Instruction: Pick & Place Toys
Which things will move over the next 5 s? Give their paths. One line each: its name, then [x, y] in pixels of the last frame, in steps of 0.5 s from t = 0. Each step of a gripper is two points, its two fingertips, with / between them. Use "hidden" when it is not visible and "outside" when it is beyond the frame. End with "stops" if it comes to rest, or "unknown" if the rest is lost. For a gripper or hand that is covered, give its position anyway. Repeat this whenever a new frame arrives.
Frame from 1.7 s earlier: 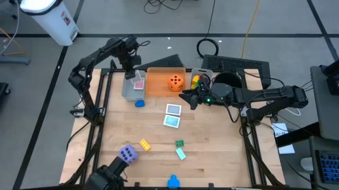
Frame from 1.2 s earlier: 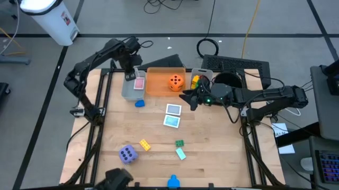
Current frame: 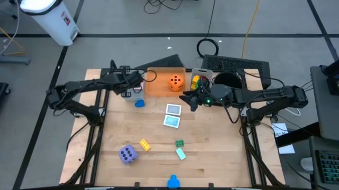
robot's left gripper: [128, 77]/[128, 80] [132, 77]/[132, 79] [133, 76]/[133, 79] [132, 73]/[133, 80] [139, 68]/[143, 75] [149, 91]/[149, 95] [143, 114]/[145, 118] [132, 110]/[135, 111] [137, 103]/[140, 105] [138, 105]/[142, 112] [136, 101]/[141, 109]
robot's right gripper: [179, 96]/[183, 93] [179, 96]/[183, 93] [179, 96]/[183, 93] [179, 96]/[183, 93] [180, 96]/[183, 93] [179, 97]/[183, 94] [177, 114]/[179, 109] [174, 120]/[177, 115] stops

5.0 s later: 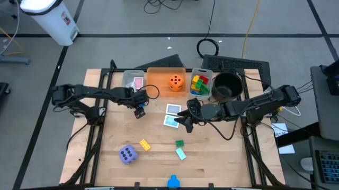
blue rounded toy block: [140, 103] [141, 105] [141, 106] [142, 107] [142, 108] [142, 108] hidden hidden hidden [166, 124] [167, 124]
robot's left gripper: [136, 101]/[141, 109] [139, 103]/[143, 110] [139, 105]/[144, 112] [141, 103]/[147, 110] [141, 105]/[147, 111] [142, 107]/[145, 110] [145, 109]/[148, 112] [162, 114]/[162, 117] [167, 120]/[166, 123] [167, 124]/[165, 126] [168, 125]/[166, 126]
robot's right gripper: [174, 119]/[177, 115] [174, 119]/[177, 115] [174, 116]/[177, 112] [174, 116]/[177, 112] [174, 116]/[177, 112] [174, 116]/[177, 112] [174, 116]/[177, 112] [174, 123]/[175, 117] [172, 122]/[174, 115] [173, 127]/[173, 119] [173, 128]/[174, 119]

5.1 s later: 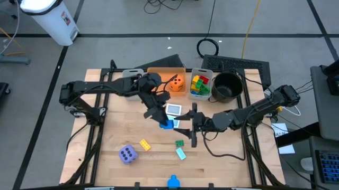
blue rounded toy block: [167, 124] [171, 124] [169, 125] [170, 124] [172, 123] [173, 122] [173, 122] [173, 121] [176, 112] [182, 93] hidden
robot's left gripper: [168, 124]/[167, 125] [172, 124]/[171, 125] [172, 124]/[170, 125] [172, 124]/[171, 125] [174, 124]/[173, 124] [176, 122]/[174, 123] [176, 122]/[174, 123] [177, 121]/[174, 122] [171, 102]/[167, 102] [157, 86]/[151, 88] [146, 89]/[139, 92]
robot's right gripper: [173, 129]/[174, 119] [174, 129]/[175, 120] [175, 130]/[176, 121] [175, 130]/[175, 120] [174, 128]/[175, 118] [174, 128]/[175, 118] [174, 127]/[175, 119] [174, 125]/[175, 119] [176, 117]/[178, 111] [184, 91]/[186, 86] [194, 82]/[197, 79]

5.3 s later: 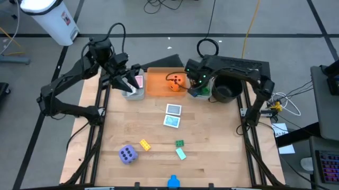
robot's left gripper: [139, 89]/[132, 92] [138, 88]/[132, 91] [140, 87]/[134, 90] [146, 85]/[143, 88] [147, 84]/[145, 88] [145, 81]/[145, 84] [142, 88]/[142, 92] [142, 93]/[143, 96] [142, 101]/[143, 105] [136, 111]/[138, 115] [139, 127]/[139, 131]
robot's right gripper: [197, 91]/[199, 88] [197, 91]/[200, 89] [198, 93]/[202, 91] [198, 94]/[201, 91] [191, 92]/[197, 89] [156, 72]/[159, 70] [150, 81]/[151, 77] [152, 88]/[154, 83] [157, 79]/[160, 74] [163, 97]/[164, 90] [170, 119]/[168, 112]

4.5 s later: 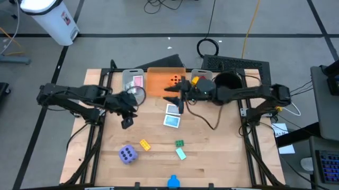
robot's left gripper: [136, 111]/[138, 115] [139, 127]/[139, 131] [146, 135]/[146, 140] [148, 144]/[148, 148] [148, 144]/[144, 152] [149, 141]/[144, 151] [148, 136]/[145, 146] [147, 133]/[144, 144] [146, 135]/[144, 145] [144, 135]/[143, 146] [143, 138]/[143, 143]
robot's right gripper: [163, 97]/[164, 90] [170, 119]/[168, 112] [176, 126]/[172, 118] [176, 135]/[173, 129] [179, 146]/[176, 138] [178, 146]/[175, 138] [177, 143]/[174, 136] stops

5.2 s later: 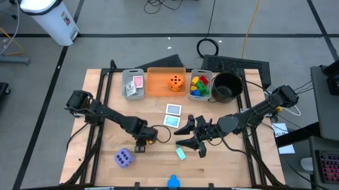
yellow toy brick: [148, 140] [151, 123] [156, 120] [159, 123] [159, 126] [160, 126] [160, 126] [160, 122] [163, 101] [181, 73] [195, 73]
robot's left gripper: [143, 138]/[143, 143] [147, 125]/[148, 129] [154, 121]/[155, 125] [158, 125]/[159, 129] [159, 127]/[158, 131] [159, 127]/[158, 131] [159, 127]/[158, 131] [159, 125]/[158, 129] [153, 98]/[151, 103] [142, 77]/[141, 84] [144, 77]/[144, 84]
robot's right gripper: [176, 143]/[174, 134] [177, 133]/[175, 124] [168, 133]/[168, 125] [163, 133]/[163, 124] [161, 126]/[162, 116] [160, 128]/[161, 120] [160, 127]/[161, 122] [160, 124]/[160, 120] [162, 108]/[162, 104] [182, 67]/[185, 64] [195, 69]/[199, 68]

